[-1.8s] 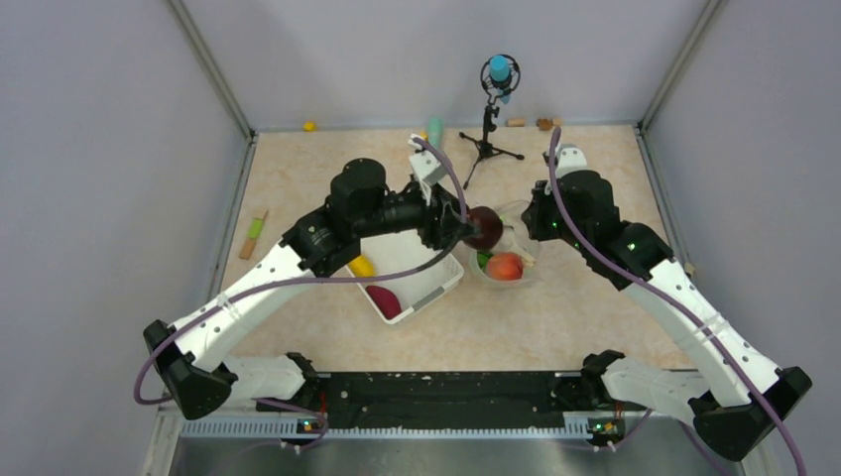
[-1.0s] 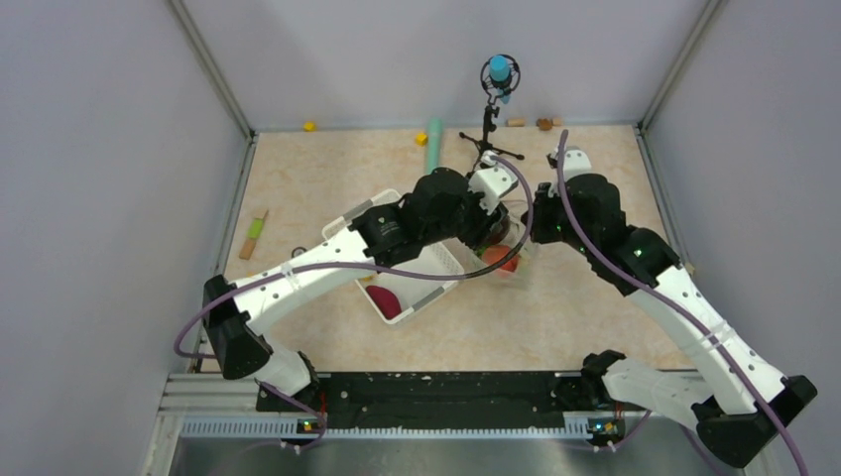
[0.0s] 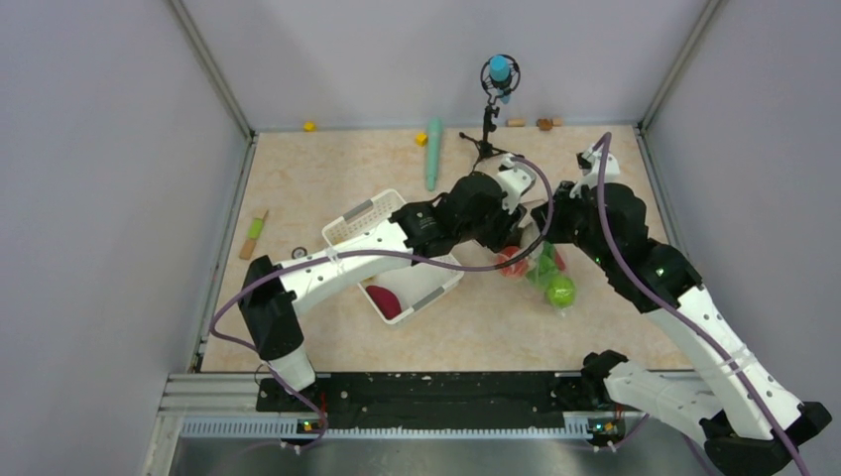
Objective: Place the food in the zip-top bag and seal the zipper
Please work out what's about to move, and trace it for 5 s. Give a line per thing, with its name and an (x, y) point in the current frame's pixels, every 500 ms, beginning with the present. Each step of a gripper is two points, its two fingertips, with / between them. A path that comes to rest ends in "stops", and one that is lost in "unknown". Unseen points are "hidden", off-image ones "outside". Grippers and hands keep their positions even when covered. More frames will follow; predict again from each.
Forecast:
dark red apple: (505, 233) (501, 234) (500, 234) (496, 233) (504, 205) (512, 212) (520, 209) (527, 207) (522, 213) (519, 221) (520, 226)
clear zip-top bag: (536, 251) (533, 248) (531, 247) (526, 246) (490, 217) (484, 220) (488, 221) (512, 217) (520, 223) (516, 229) (518, 233)
orange-red peach: (511, 260) (513, 261) (514, 263) (511, 263) (495, 242) (485, 241) (488, 235) (506, 236) (512, 245) (515, 251) (522, 256)
green lime: (560, 291) (560, 285) (560, 285) (553, 282) (465, 260) (431, 264) (450, 270) (489, 269) (507, 275) (512, 277) (523, 276)
green leafy vegetable: (543, 266) (544, 263) (544, 263) (540, 261) (460, 232) (460, 223) (467, 227) (502, 232) (504, 238) stops
robot's left gripper: (496, 219)/(511, 233) (487, 218)/(515, 244) (451, 217)/(486, 233) (471, 237)/(471, 237) (494, 181)/(494, 181) (490, 173)/(490, 173) (496, 174)/(496, 174) (502, 164)/(502, 164) (500, 183)/(504, 185) (450, 204)/(483, 222) (398, 218)/(437, 226)
robot's right gripper: (534, 209)/(534, 209) (530, 207)/(530, 207) (528, 207)/(529, 207) (527, 208)/(527, 208) (519, 193)/(520, 193) (548, 203)/(549, 203) (547, 202)/(548, 202) (570, 181)/(571, 181) (556, 195)/(557, 195) stops

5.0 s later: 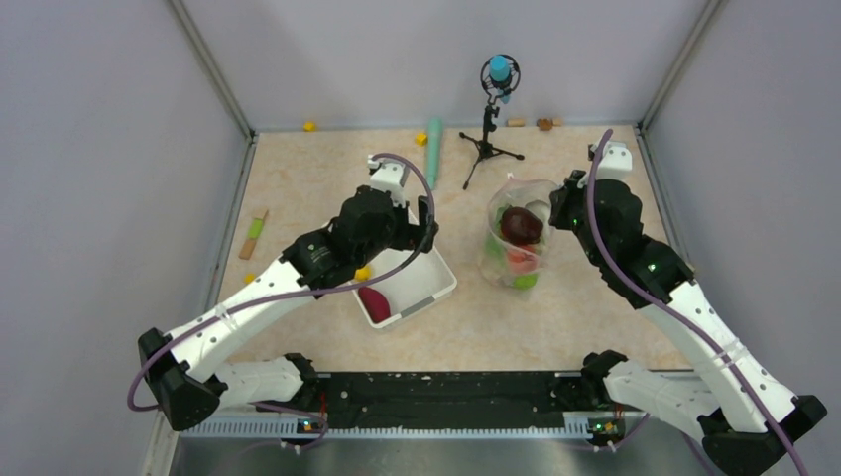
purple-red sweet potato: (373, 304) (373, 304) (373, 304) (374, 306) (375, 307) (375, 308) (373, 311) (388, 302) (394, 305) (396, 300) (394, 292)
robot's left gripper: (397, 218)/(436, 226) (375, 263)/(413, 263) (372, 285)/(404, 282) (368, 295)/(399, 292) (372, 297)/(402, 296) (388, 298)/(416, 298) (374, 300)/(403, 301) (377, 289)/(407, 290) (379, 303)/(408, 301) (388, 299)/(414, 296) (384, 294)/(409, 291)

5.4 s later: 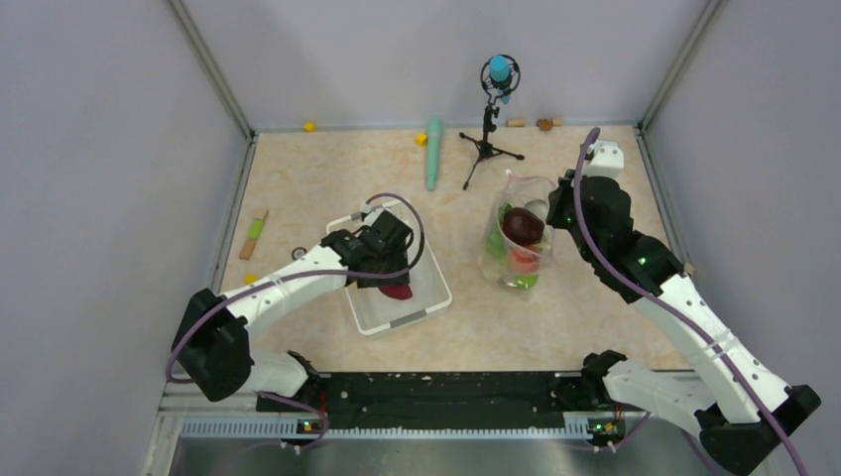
dark red apple: (522, 226) (522, 227) (508, 232) (503, 236) stops
purple-red sweet potato: (393, 287) (389, 274) (415, 226) (468, 213) (507, 224) (511, 225) (514, 224) (518, 223) stops
orange-red peach: (523, 256) (523, 256) (516, 260) (513, 262) (511, 263) (511, 262) (512, 265) (507, 266) (513, 267) stops
green lime: (523, 276) (523, 276) (523, 276) (523, 276) (524, 276) (534, 278) (544, 287) (538, 289) (540, 282) stops
green leafy vegetable: (498, 241) (498, 241) (495, 241) (496, 243) (499, 245) (517, 247) (534, 253) (533, 254) (529, 250) (526, 245) (524, 243)
robot's left gripper: (377, 282)/(402, 280) (371, 268)/(397, 267) (389, 234)/(414, 238) (457, 185)/(474, 201) (495, 225)/(503, 242) (501, 216)/(515, 227) (504, 210)/(522, 222) (506, 213)/(530, 230) (493, 214)/(518, 238) (430, 202)/(467, 216) (363, 231)/(402, 224)
robot's right gripper: (552, 193)/(553, 193) (551, 194)/(551, 194) (535, 201)/(536, 201) (529, 201)/(529, 201) (529, 200)/(530, 200) (529, 199)/(530, 199) (529, 200)/(530, 200) (531, 197)/(531, 197) (535, 195)/(535, 195) stops

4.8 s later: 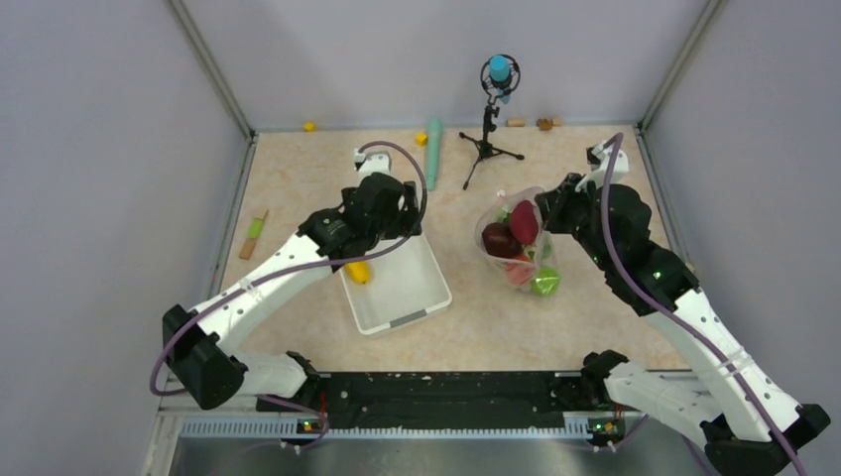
yellow corn cob: (353, 263) (353, 263) (353, 263) (357, 262) (372, 258) (378, 257) (382, 251) (407, 219) (459, 211) (501, 219) (510, 214)
robot's left gripper: (376, 222)/(415, 218) (353, 244)/(388, 235) (345, 254)/(377, 245) (346, 260)/(377, 252) (363, 260)/(390, 252) (366, 258)/(393, 252) (370, 252)/(387, 248) (379, 223)/(397, 219) (466, 195)/(477, 205) (506, 205)/(519, 216) (505, 200)/(522, 205)

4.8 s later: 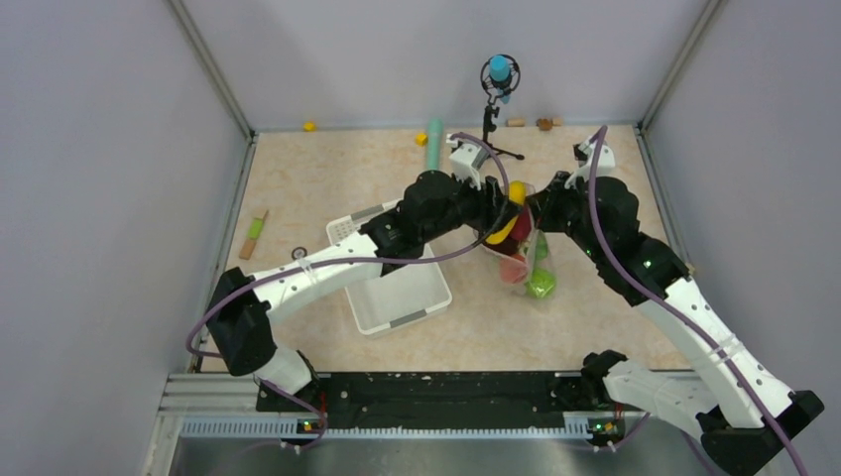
dark red apple: (501, 241) hidden hidden hidden (507, 238) (505, 238) (500, 236) (491, 226) (481, 224) stops
purple-red sweet potato: (519, 222) (522, 219) (524, 216) (525, 217) (524, 218) (519, 217) (511, 213) (504, 204) (494, 196) (488, 193) (484, 194)
yellow corn cob: (507, 213) (515, 218) (512, 236) (510, 249) (506, 253) (500, 255) (498, 259) (503, 250) (505, 236) (504, 230) (501, 228)
clear zip-top bag: (516, 242) (518, 240) (521, 239) (524, 238) (522, 238) (517, 239) (502, 236) (488, 226) (482, 220) stops
orange-red peach: (513, 268) (511, 263) (515, 263) (521, 266) (523, 268) (519, 269) (498, 267) (481, 256) (483, 249) stops
green lime: (540, 283) (538, 284) (540, 279) (547, 277) (549, 277) (545, 279) (509, 278) (476, 268) (481, 263) stops
green leafy vegetable: (531, 247) (534, 247) (535, 244) (538, 243) (537, 243) (532, 242) (496, 241) (459, 238) (457, 243) stops
robot's left gripper: (505, 200)/(521, 207) (512, 207)/(528, 212) (514, 224)/(531, 230) (499, 216)/(528, 230) (453, 205)/(491, 215) (471, 222)/(478, 224) (486, 214)/(486, 214) (477, 186)/(477, 186) (466, 187)/(466, 187) (464, 188)/(464, 188) (444, 188)/(476, 185)
robot's right gripper: (528, 197)/(529, 197) (536, 193)/(536, 193) (537, 190)/(538, 190) (541, 190)/(542, 190) (539, 193)/(540, 193) (536, 194)/(536, 194) (522, 199)/(523, 199) (526, 198)/(533, 197) (511, 222)/(533, 218) (511, 217)/(528, 211) (515, 213)/(516, 213)

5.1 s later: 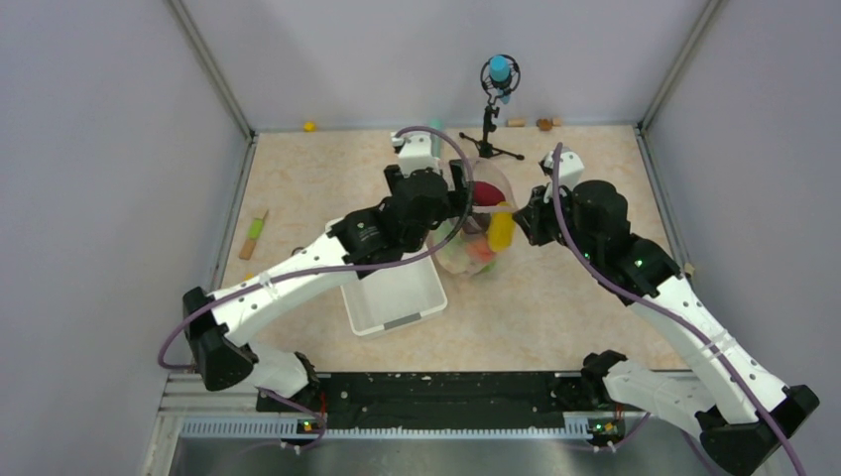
dark red apple: (476, 222) (473, 222) (472, 223) (470, 224) (472, 223) (482, 224) (482, 233) (487, 244) stops
purple-red sweet potato: (482, 195) (476, 196) (474, 198) (472, 200) (473, 199) (481, 195) (483, 208) (494, 215) (506, 223) (511, 228) (511, 230)
yellow corn cob: (501, 227) (499, 226) (499, 227) (498, 229) (502, 228) (513, 223) (513, 230) (519, 245) (525, 248) stops
clear zip-top bag: (474, 220) (469, 221) (469, 222) (469, 224) (472, 224) (478, 227) (478, 230) (486, 238) (487, 242) stops
orange-red peach: (482, 249) (484, 249) (484, 250) (484, 251) (486, 250) (492, 245) (489, 250) (491, 262) stops
robot's left gripper: (424, 188)/(465, 185) (379, 178)/(414, 190) (413, 177)/(432, 202) (428, 179)/(435, 200) (435, 184)/(437, 194) (438, 190)/(438, 191) (456, 199)/(456, 201) (463, 204)/(464, 206) (463, 206)/(465, 207) (452, 191)/(469, 220) (433, 188)/(449, 216)
robot's right gripper: (515, 213)/(516, 213) (513, 212)/(513, 211) (512, 213)/(513, 213) (510, 214)/(511, 214) (512, 213)/(513, 213) (539, 205)/(539, 205) (512, 208)/(541, 188) (476, 224)/(492, 182) (471, 216)/(476, 190) (476, 210)/(476, 210) (476, 214)/(477, 213)

